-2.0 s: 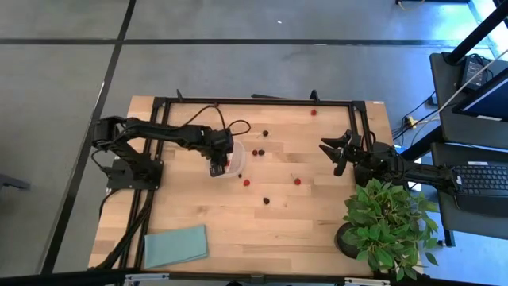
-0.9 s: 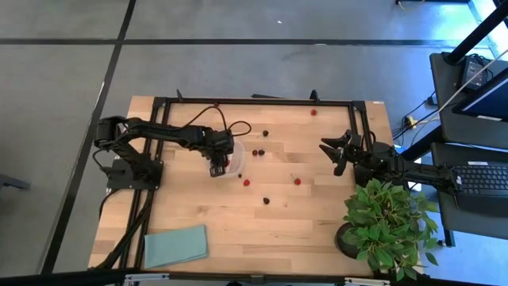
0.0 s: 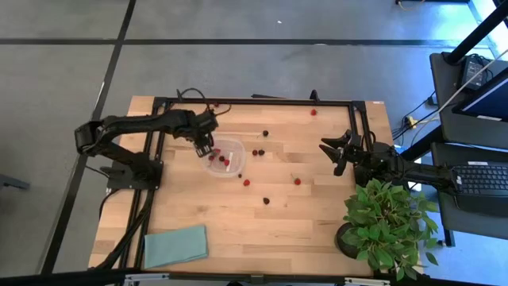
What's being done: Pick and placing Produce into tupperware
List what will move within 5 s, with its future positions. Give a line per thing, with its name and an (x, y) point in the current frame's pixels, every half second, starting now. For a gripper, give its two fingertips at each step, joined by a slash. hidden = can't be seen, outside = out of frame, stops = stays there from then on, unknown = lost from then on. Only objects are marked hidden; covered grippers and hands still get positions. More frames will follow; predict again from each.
robot's left gripper: (200, 133)/(203, 140) (195, 125)/(198, 132) (199, 130)/(199, 137) (202, 125)/(205, 132) (191, 124)/(197, 131) (191, 124)/(199, 131) (189, 131)/(197, 137) (193, 131)/(201, 136) (193, 131)/(200, 135) (194, 131)/(201, 136) (195, 136)/(202, 141)

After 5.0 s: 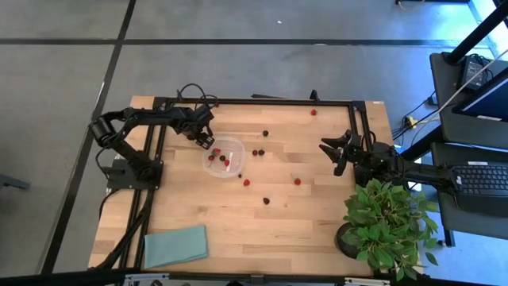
robot's left gripper: (195, 136)/(202, 141) (195, 138)/(201, 143) (197, 140)/(200, 142) (198, 141)/(199, 142) (198, 139)/(199, 140) (207, 133)/(208, 135) (225, 144)/(225, 146) (227, 148)/(228, 151) (228, 147)/(229, 151) (226, 145)/(230, 153) (219, 145)/(222, 153)

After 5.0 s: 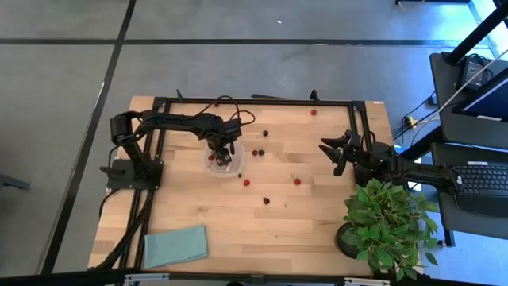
robot's left gripper: (219, 145)/(222, 153) (210, 148)/(212, 156) (202, 145)/(204, 154) (209, 136)/(212, 146) (222, 136)/(222, 146) (221, 150)/(221, 161) (217, 172)/(214, 182) (212, 183)/(208, 193) stops
robot's right gripper: (320, 146)/(322, 140) (320, 146)/(322, 140) (320, 145)/(322, 140) (322, 145)/(323, 138) (319, 146)/(320, 139) (295, 155)/(295, 147) (275, 161)/(275, 153) (266, 167)/(266, 160) (250, 172)/(250, 165) (250, 178)/(249, 168) (250, 184)/(248, 170)

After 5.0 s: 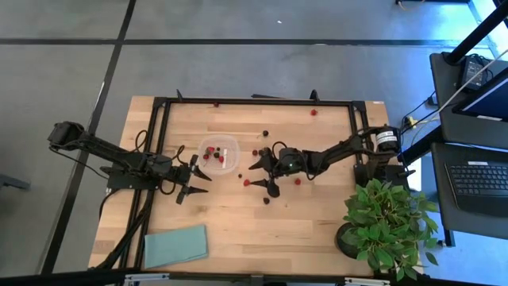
red raspberry: (246, 183) (246, 183) (246, 183) (246, 182) (246, 182) (242, 177) (231, 160) (230, 155) stops
robot's right gripper: (250, 184)/(248, 170) (246, 186)/(244, 172) (245, 189)/(243, 176) (245, 189)/(244, 179) (245, 186)/(244, 181) (240, 180)/(240, 175) (229, 164)/(229, 158) (229, 151)/(229, 146) (228, 154)/(228, 149) stops

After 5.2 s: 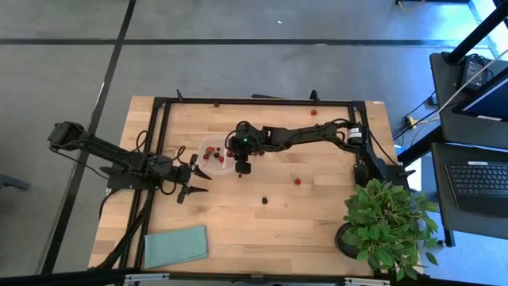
robot's right gripper: (228, 156)/(228, 151) (228, 158)/(229, 149) (241, 169)/(241, 160) (239, 179)/(238, 171) (238, 181)/(238, 173) (240, 179)/(240, 172) (240, 177)/(240, 174) (241, 172)/(240, 169) (233, 161)/(233, 158) (223, 156)/(223, 153) (224, 157)/(224, 154)

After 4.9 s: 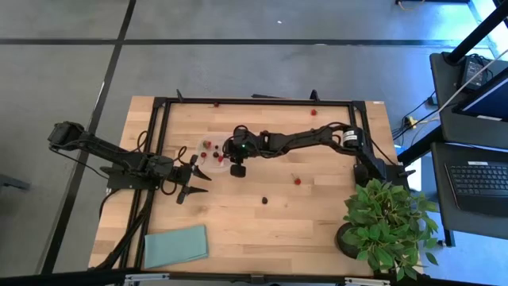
blackberry: (264, 200) (264, 200) (264, 200) (264, 200) (264, 200) (264, 200) (264, 200) (264, 200) (253, 183) (233, 155) (221, 148)
robot's right gripper: (224, 157)/(224, 154) (224, 159)/(224, 153) (224, 160)/(224, 151) (244, 171)/(244, 163) (264, 199)/(261, 190) (265, 206)/(262, 197) (264, 205)/(262, 196) (264, 204)/(262, 197) (258, 197)/(257, 190) (231, 163)/(230, 156) (219, 149)/(219, 143)

